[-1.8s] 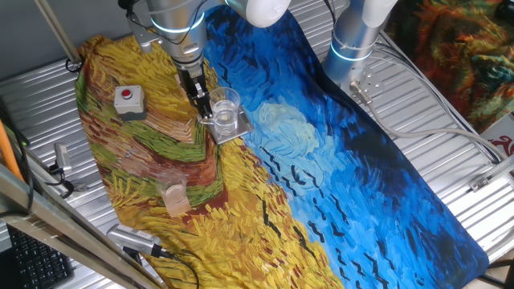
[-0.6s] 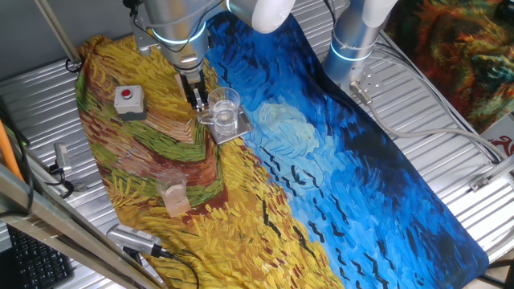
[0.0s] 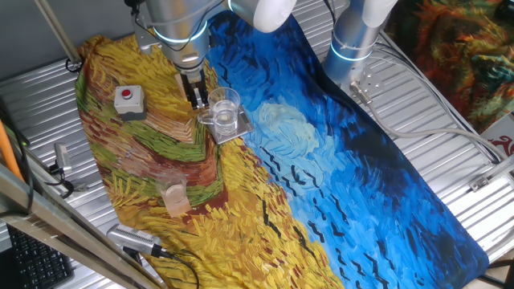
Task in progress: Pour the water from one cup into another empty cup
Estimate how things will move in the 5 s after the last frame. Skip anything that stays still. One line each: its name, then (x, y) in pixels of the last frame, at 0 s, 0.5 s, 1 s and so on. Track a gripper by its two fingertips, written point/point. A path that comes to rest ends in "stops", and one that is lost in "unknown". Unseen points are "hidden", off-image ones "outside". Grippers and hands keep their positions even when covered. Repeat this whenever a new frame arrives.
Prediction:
gripper: (199, 108)/(199, 108) (199, 108)/(199, 108) (199, 109)/(198, 106) (201, 114)/(196, 100) (199, 116)/(194, 102) (199, 116)/(195, 104) (197, 118)/(194, 107) (196, 120)/(193, 109) (198, 120)/(195, 110) stops

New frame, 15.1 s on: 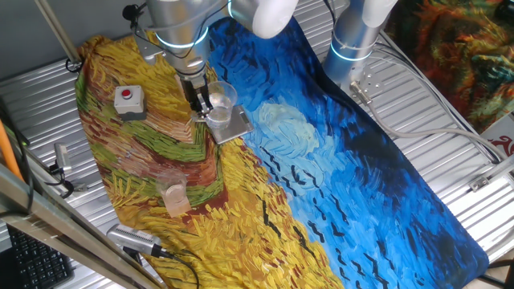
clear plastic cup with handle: (218, 105) (215, 113) (216, 119) (218, 125) (221, 130) (221, 135) (220, 140) (221, 144) (221, 147) (223, 153) (223, 155)
gripper: (202, 117)/(200, 113) (198, 126)/(195, 122) (199, 131)/(197, 127) (200, 137)/(197, 133) (203, 143)/(201, 138) (205, 148)/(202, 144) (204, 153)/(202, 149) (204, 156)/(201, 152) (204, 160)/(201, 155) (204, 167)/(202, 162) (205, 170)/(203, 165)

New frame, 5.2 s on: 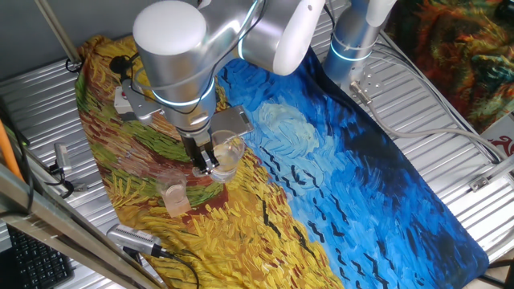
clear plastic cup with handle: (223, 156) (223, 155) (222, 154) (222, 154) (221, 153) (220, 153) (218, 158) (215, 160) (212, 165) (209, 172) (206, 180)
gripper: (205, 170)/(202, 166) (206, 170)/(203, 165) (205, 171)/(202, 166) (206, 169)/(202, 165) (207, 169)/(203, 165) (205, 171)/(201, 167) (204, 175)/(200, 171) (202, 177)/(197, 173) (197, 184)/(193, 179) (193, 191)/(189, 187) (191, 198)/(187, 194)

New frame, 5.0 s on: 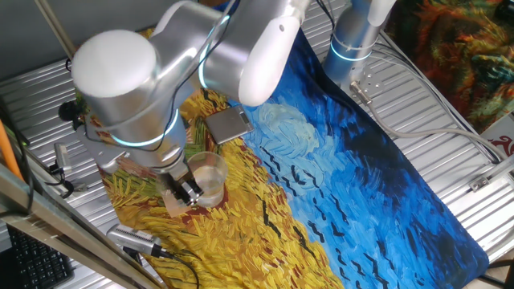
clear plastic cup with handle: (206, 180) (204, 186) (201, 193) (199, 194) (197, 197) (195, 199) (194, 207) (194, 209) (194, 212) stops
gripper: (190, 200)/(186, 196) (190, 210)/(185, 205) (189, 217)/(184, 213) (189, 217)/(183, 214) (190, 218)/(184, 215) (190, 222)/(183, 220) (189, 232)/(183, 230) (191, 234)/(184, 232) stops

